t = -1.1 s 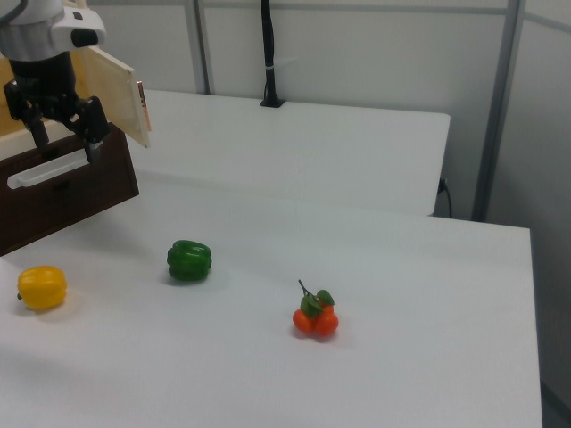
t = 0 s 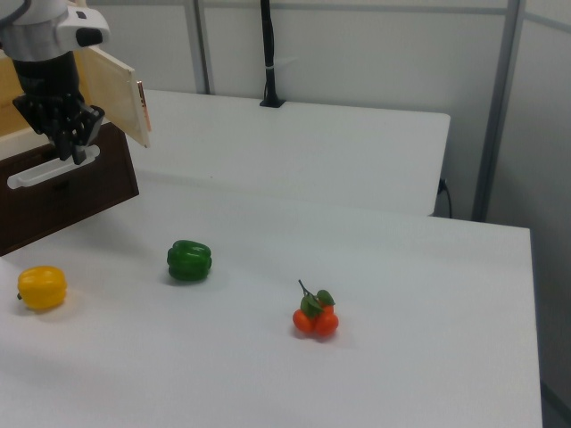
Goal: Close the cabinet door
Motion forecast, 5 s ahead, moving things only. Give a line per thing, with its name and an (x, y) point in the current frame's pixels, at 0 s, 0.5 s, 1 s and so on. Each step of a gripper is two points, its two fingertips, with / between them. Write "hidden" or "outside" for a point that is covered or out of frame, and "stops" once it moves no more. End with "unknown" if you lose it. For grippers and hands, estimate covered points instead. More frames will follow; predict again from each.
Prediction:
cream cabinet door: (116, 94) (116, 94) (116, 94) (116, 94) (116, 94) (114, 94) (91, 97) (68, 100) (54, 97) (47, 91) (44, 88)
gripper: (84, 162)/(68, 158) (82, 145)/(81, 145) (134, 109)/(133, 109) (175, 91)/(175, 91) (173, 88)/(173, 87) (171, 87)/(171, 87) (140, 96)/(140, 95) (87, 107)/(86, 107) (32, 108)/(31, 108) outside outside

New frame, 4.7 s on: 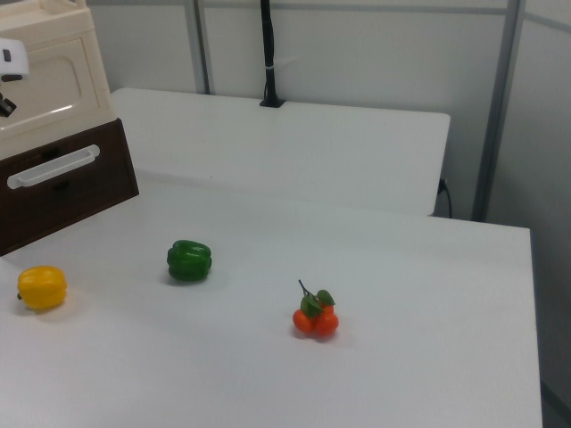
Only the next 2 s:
gripper: outside outside (32, 144)/(22, 139) (44, 163)/(2, 146) (47, 169)/(5, 152)

